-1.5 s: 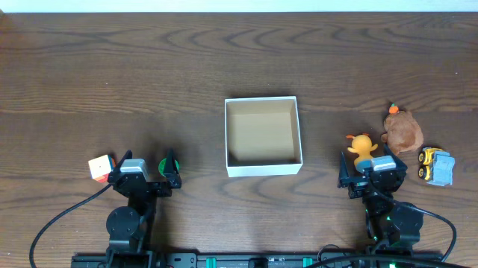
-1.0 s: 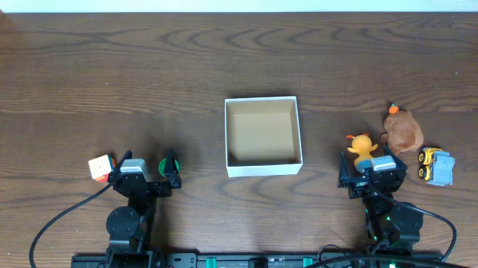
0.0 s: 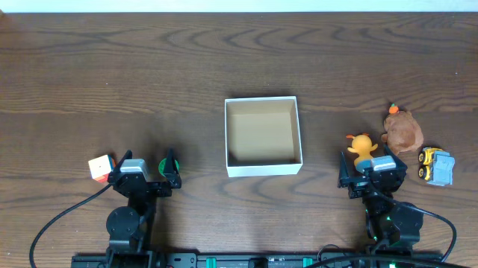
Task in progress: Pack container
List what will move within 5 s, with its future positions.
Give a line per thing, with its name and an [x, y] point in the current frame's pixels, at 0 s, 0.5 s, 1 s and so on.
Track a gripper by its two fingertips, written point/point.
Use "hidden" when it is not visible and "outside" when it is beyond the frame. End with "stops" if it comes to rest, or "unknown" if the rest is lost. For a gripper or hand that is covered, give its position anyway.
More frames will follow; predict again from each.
robot's left gripper: [131, 151]/[170, 151] [131, 151]/[170, 151] [132, 151]/[170, 150] [129, 147]/[167, 144] [134, 129]/[172, 124] stops
robot's right gripper: [342, 154]/[382, 147] [341, 154]/[381, 147] [345, 147]/[386, 140] [347, 153]/[384, 152] [351, 155]/[389, 161] [379, 132]/[422, 141] [422, 149]/[464, 162] [427, 150]/[466, 161] [427, 157]/[465, 168] [419, 158]/[454, 167] [419, 158]/[452, 166]

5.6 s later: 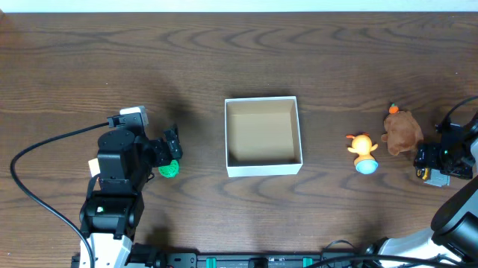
yellow and grey toy truck: [435, 167] [434, 167] [433, 166] [432, 165] [432, 165] [434, 163] [423, 122] [327, 91] hidden [280, 128] [278, 127]
robot's right gripper: [415, 164]/[445, 171] [421, 162]/[448, 168] [424, 163]/[445, 168] [426, 163]/[443, 167] [427, 162]/[443, 166] [428, 160]/[444, 165] [428, 105]/[447, 110] [302, 98]/[320, 96] [272, 123]/[289, 124] [272, 126]/[287, 127] [269, 125]/[287, 126]

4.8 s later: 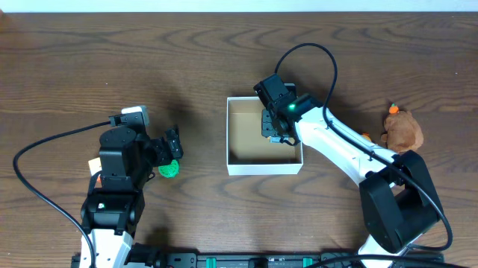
brown capybara plush: [403, 131] [403, 131] [403, 131] [403, 131] [403, 131] [402, 132] [385, 110] [320, 88] [256, 111] [253, 126] [247, 124]
robot's right gripper: [271, 125]/[286, 126] [268, 125]/[288, 125] [270, 101]/[301, 99] [402, 85]/[447, 84] [397, 123]/[429, 121] [401, 129]/[411, 129] [396, 120]/[398, 120] [320, 78]/[323, 78] [253, 119]/[255, 119] [253, 127]/[256, 127] [244, 125]/[252, 125]

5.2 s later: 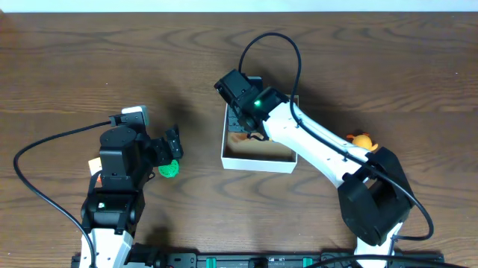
yellow duck toy with blue base: [363, 153] [363, 153] [363, 153] [363, 153] [363, 153] [363, 153] [362, 154] [361, 155] [345, 119] [280, 126] [261, 147]
robot's right gripper: [241, 120]/[249, 120] [243, 115]/[260, 116] [245, 117]/[263, 118] [247, 115]/[264, 115] [338, 89]/[372, 98] [373, 128]/[409, 138] [354, 153]/[385, 160] [364, 162]/[367, 162] [355, 131]/[355, 131] [281, 121]/[281, 121] [267, 144]/[268, 143]

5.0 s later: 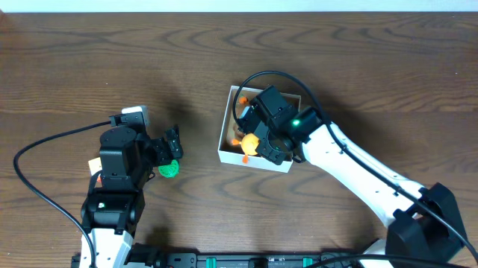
multicoloured puzzle cube: [103, 168] [103, 168] [103, 168] hidden [103, 168] [103, 168] [104, 169] [104, 169] [107, 169] [107, 166] [138, 134]
robot's left gripper: [139, 131]/[176, 127] [139, 131]/[176, 127] [139, 133]/[176, 129] [102, 160]/[139, 139] [76, 188]/[103, 157] [78, 175]/[109, 154] [85, 168]/[116, 150] [94, 171]/[118, 157] [99, 169]/[114, 160] [100, 170]/[115, 161] [113, 127]/[130, 121]
robot's right gripper: [267, 144]/[268, 143] [263, 152]/[273, 136] [265, 130]/[275, 119] [333, 103]/[369, 104] [341, 107]/[376, 111] [340, 114]/[376, 118] stops

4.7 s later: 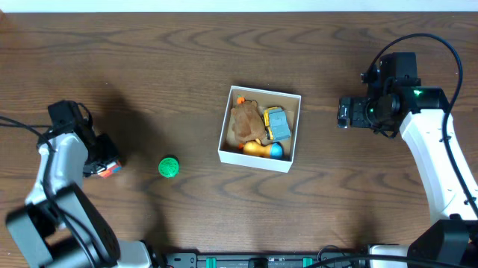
multicoloured puzzle cube: [106, 164] [159, 115] hidden hidden [261, 146] stops
robot's left gripper: [98, 164]/[113, 155] [146, 104]/[165, 103] [238, 111]/[253, 120] [250, 130]/[264, 139] [244, 121]/[272, 141] [190, 111]/[226, 119] [146, 149]/[179, 136] [152, 169]/[184, 156] [152, 172]/[184, 159] [153, 176]/[185, 163] [157, 174]/[181, 164]

